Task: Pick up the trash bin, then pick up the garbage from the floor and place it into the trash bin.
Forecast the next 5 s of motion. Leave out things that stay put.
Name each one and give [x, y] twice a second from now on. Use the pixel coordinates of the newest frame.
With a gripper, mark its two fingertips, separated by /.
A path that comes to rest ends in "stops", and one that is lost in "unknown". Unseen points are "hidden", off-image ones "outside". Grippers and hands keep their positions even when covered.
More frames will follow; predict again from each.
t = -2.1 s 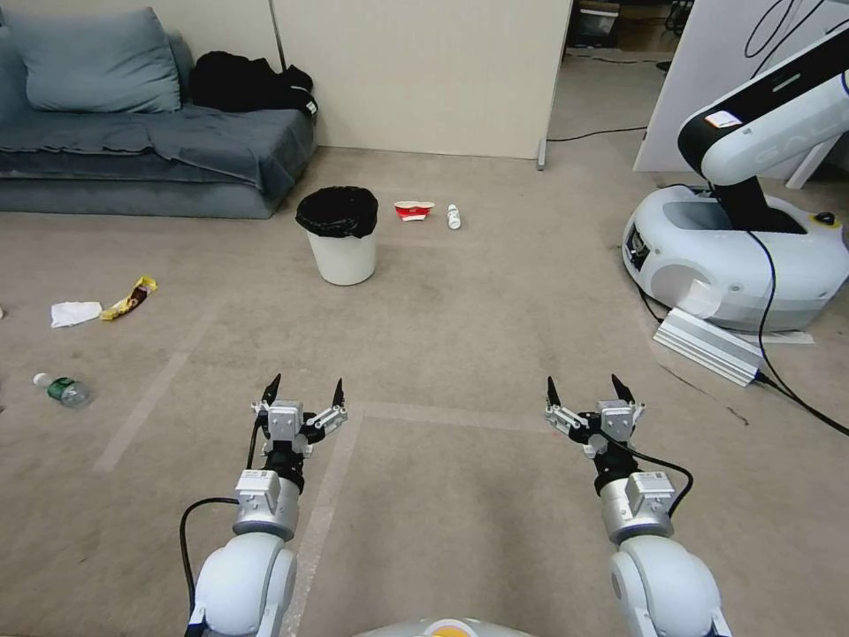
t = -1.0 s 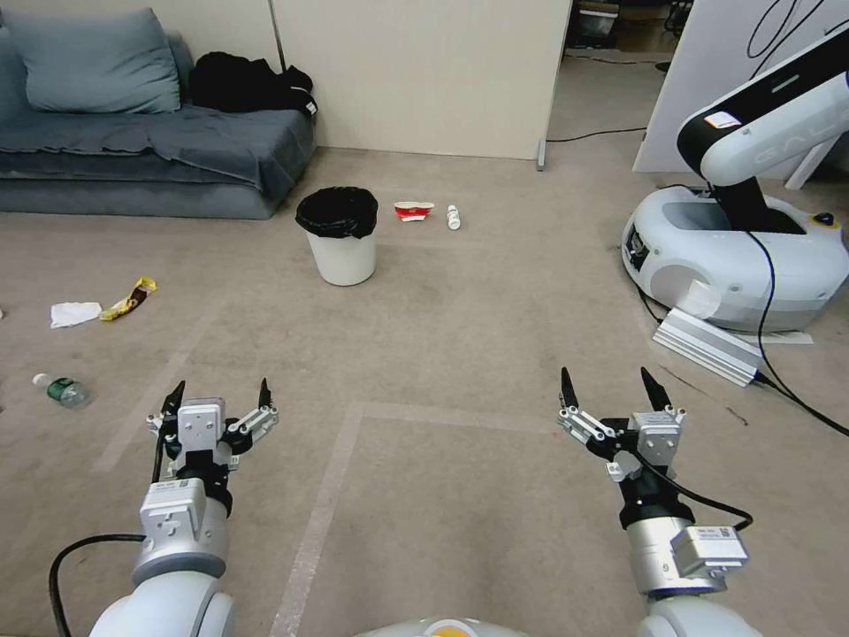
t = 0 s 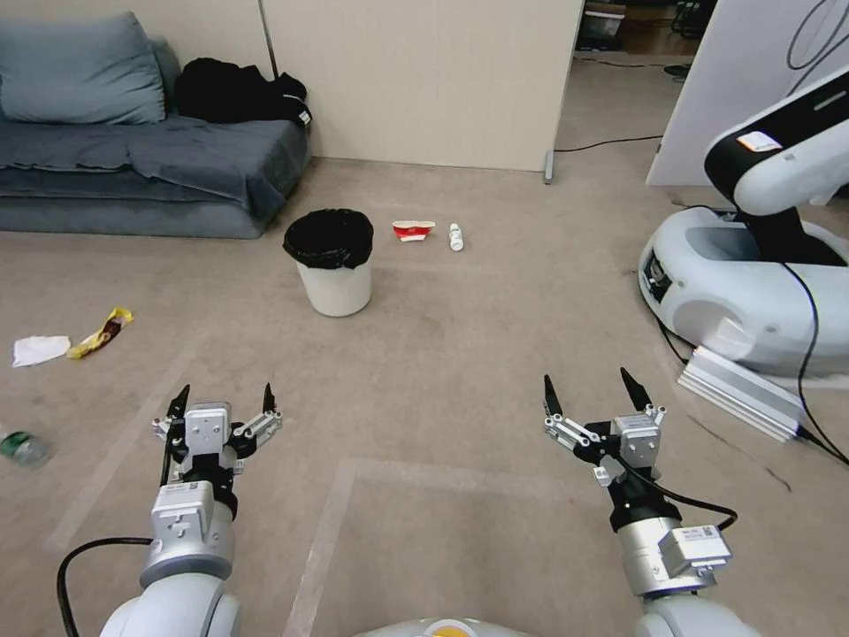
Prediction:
white trash bin with black liner: [332, 261] [320, 299] [300, 354] [289, 390] [283, 415] [279, 434] [279, 434] [279, 434] [278, 435] [275, 438] [285, 446]
small white drink bottle: [455, 238] [458, 264] [460, 302] [461, 326] [463, 342] [464, 354] stops
crushed red and white paper cup: [413, 230] [411, 257] [408, 293] [407, 317] [406, 333] [406, 345] stops
robot's left gripper: [187, 389]/[267, 385] [191, 394]/[271, 390] [193, 394]/[273, 390] [194, 393]/[273, 389] [186, 392]/[266, 387] [154, 377]/[233, 366] [175, 408]/[243, 394] [173, 434]/[238, 416] [176, 450]/[233, 430] [204, 461]/[235, 448] [222, 459]/[229, 456]
robot's right gripper: [621, 372]/[547, 379] [615, 374]/[542, 381] [615, 375]/[542, 383] [616, 374]/[543, 382] [626, 366]/[549, 376] [634, 372]/[556, 379] [628, 378]/[551, 387] [622, 381]/[546, 391] [615, 383]/[540, 395] [612, 384]/[537, 397] [649, 367]/[567, 373]

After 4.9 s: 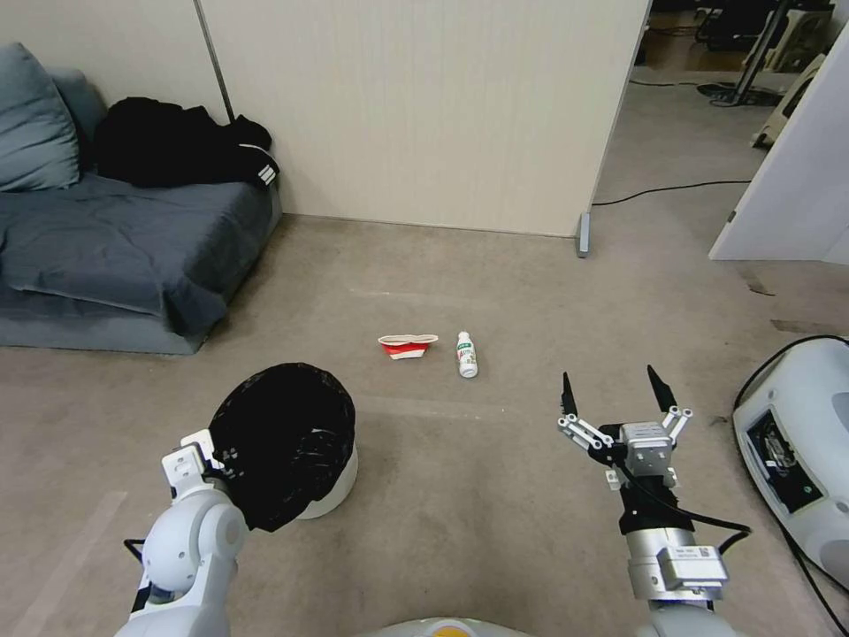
white trash bin with black liner: [284, 445] [292, 451] [291, 440] [300, 458] [304, 462] [304, 456] [302, 454] [299, 455] [296, 455] [297, 464] [299, 471]
small white drink bottle: [464, 354] [464, 354] [464, 354] [464, 354] [465, 374] [470, 408] [471, 421] stops
crushed red and white paper cup: [406, 345] [406, 345] [406, 345] [406, 345] [404, 364] [404, 397] [403, 409] stops
robot's left gripper: [219, 460]/[228, 456] [223, 448]/[224, 448] [209, 424]/[209, 424] [220, 446]/[220, 446] [222, 444]/[222, 444] [223, 438]/[223, 438] [220, 433]/[221, 433] [215, 433]/[216, 432] [214, 439]/[214, 439] [215, 447]/[215, 447] [215, 453]/[216, 453]
robot's right gripper: [649, 369]/[567, 375] [648, 362]/[565, 367] [626, 368]/[549, 373] [604, 369]/[530, 382] [599, 371]/[525, 384] [593, 373]/[520, 388] [578, 372]/[510, 391] [524, 386]/[470, 398] [499, 431]/[455, 445] [495, 427]/[454, 440] [492, 432]/[452, 445]

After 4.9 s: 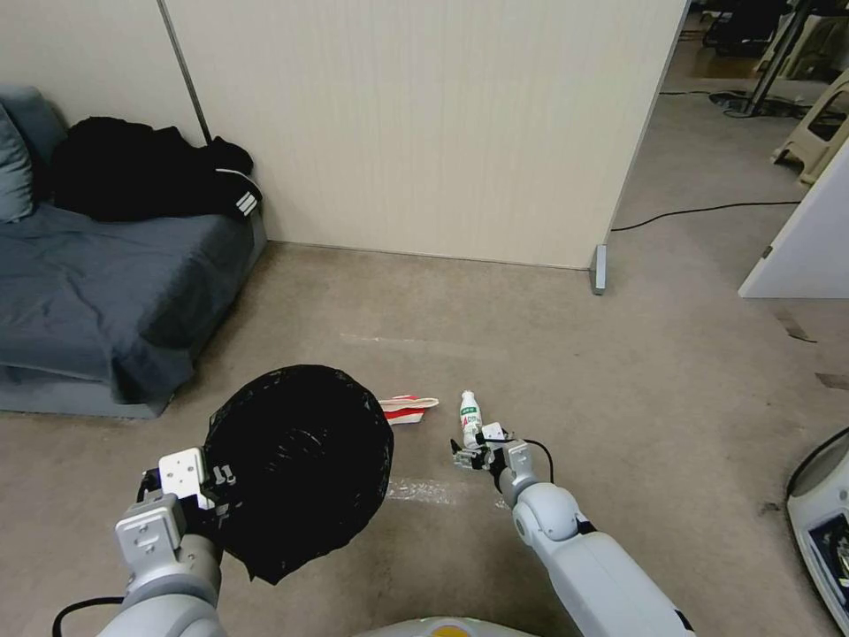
white trash bin with black liner: [299, 470] [299, 475] [300, 476] [301, 476] [304, 472] [313, 469] [323, 473] [322, 474] [320, 474] [316, 473] [303, 465]
small white drink bottle: [471, 421] [471, 421] [471, 420] [470, 413] [465, 385] [409, 342] [318, 457] [316, 476] [315, 494] [311, 506] [300, 497]
robot's left gripper: [215, 452]/[215, 452] [214, 457]/[215, 457] [216, 458]/[217, 458] [218, 458]/[218, 458] [221, 450]/[221, 450] [236, 450]/[236, 449] [249, 453]/[249, 453] [257, 454]/[257, 454] [255, 454]/[256, 454] [237, 452]/[237, 452] [223, 445]/[223, 444]
robot's right gripper: [492, 428]/[452, 442] [491, 432]/[454, 445] [486, 423]/[461, 431] [479, 422]/[465, 427] [483, 385]/[468, 389] [412, 340]/[392, 359] [328, 457]/[313, 483] [343, 444]/[315, 490] [353, 428]/[313, 494] [444, 331]/[383, 390] [518, 382]/[457, 411]

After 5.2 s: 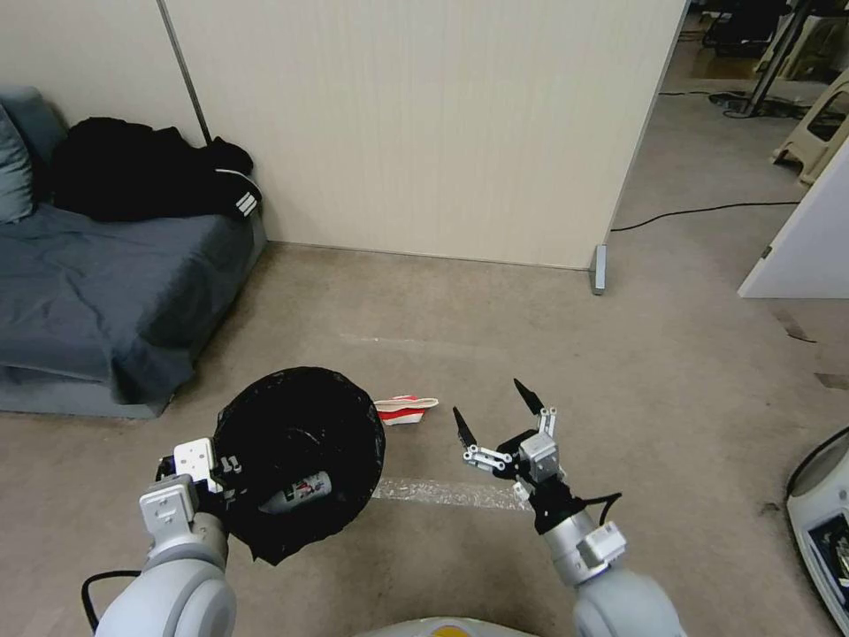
white trash bin with black liner: [299, 462] [299, 467] [300, 468] [304, 474] [304, 478] [305, 485] [306, 490] [308, 494] [310, 497] stops
small white drink bottle: [296, 494] [296, 499] [296, 500] [299, 506] [298, 510] [297, 518] [298, 523] [299, 526] [301, 529] stops
robot's left gripper: [222, 445]/[222, 445] [221, 453]/[221, 453] [224, 454]/[224, 454] [227, 459]/[227, 459] [226, 465]/[226, 464] [228, 472]/[228, 472] [231, 476]/[232, 476] [232, 480]/[232, 480] [232, 482]/[232, 481] [237, 483]/[238, 483] [240, 485]/[240, 485]
robot's right gripper: [514, 380]/[456, 408] [480, 383]/[451, 428] [445, 423]/[433, 473] [424, 405]/[409, 452] [423, 392]/[409, 437] [423, 394]/[410, 437] [420, 391]/[406, 433] [429, 387]/[414, 428] [422, 386]/[407, 426] [422, 392]/[406, 430] [427, 396]/[417, 417]

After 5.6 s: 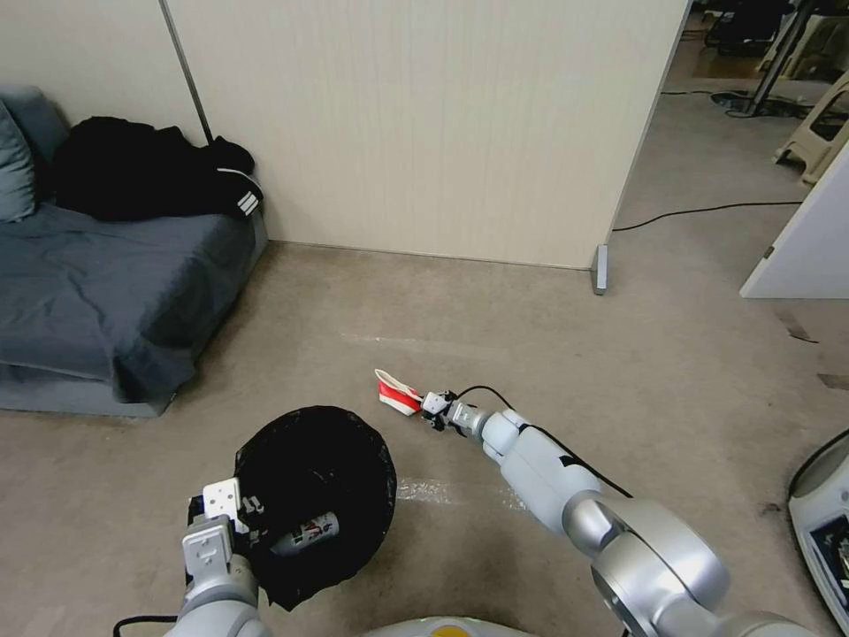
white trash bin with black liner: [314, 503] [316, 501] [316, 493] [315, 484] [313, 474] [318, 477] [313, 472] [306, 465] [307, 468] [308, 473] [308, 477]
small white drink bottle: [305, 533] [305, 533] [305, 527] [305, 516] [305, 506] [311, 510] [307, 504] [301, 496] [303, 498] [304, 503] [301, 509]
crushed red and white paper cup: [398, 393] [391, 356] [351, 325] [330, 366] [333, 442] [311, 472] [301, 472] [295, 464] [298, 465] [297, 470] [295, 475]
robot's left gripper: [240, 489]/[241, 489] [241, 484]/[242, 484] [241, 475]/[241, 475] [239, 462]/[239, 462] [238, 455]/[238, 455] [243, 459]/[244, 459] [234, 456]/[235, 456] [229, 446]/[229, 446] [232, 448]/[232, 448] [231, 453]/[231, 453] [229, 456]/[230, 456]
robot's right gripper: [418, 399]/[418, 399] [411, 381]/[411, 382] [373, 319]/[373, 320] [362, 424]/[362, 424] [365, 444]/[359, 456] [364, 431]/[339, 481] [393, 350]/[342, 412] [523, 372]/[456, 392] [528, 380]/[464, 395] [533, 367]/[467, 382] [534, 361]/[469, 378]

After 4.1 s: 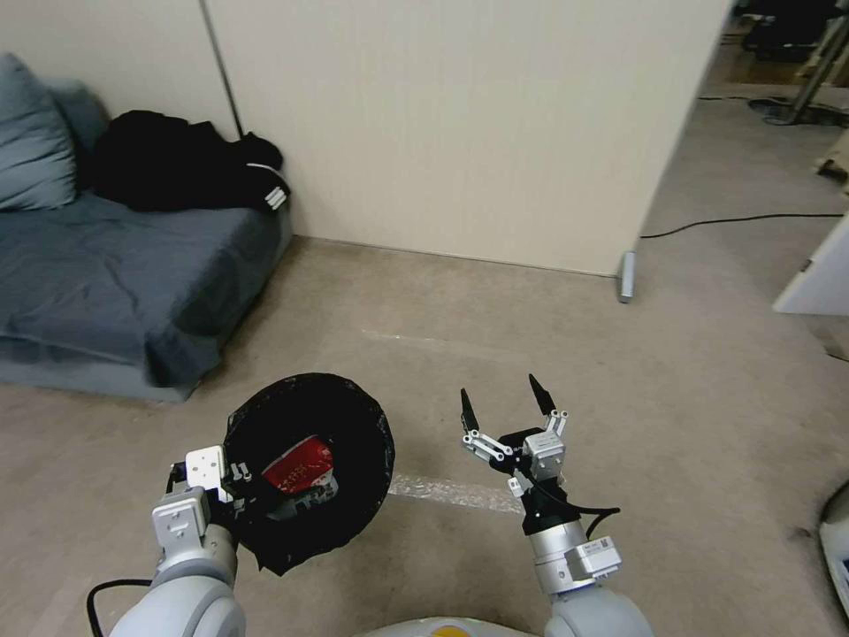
robot's right gripper: [529, 378]/[464, 392] [533, 365]/[468, 380] [534, 360]/[469, 377] [536, 377]/[477, 386] [538, 374]/[480, 384] [537, 372]/[479, 384] [537, 373]/[478, 385] stops

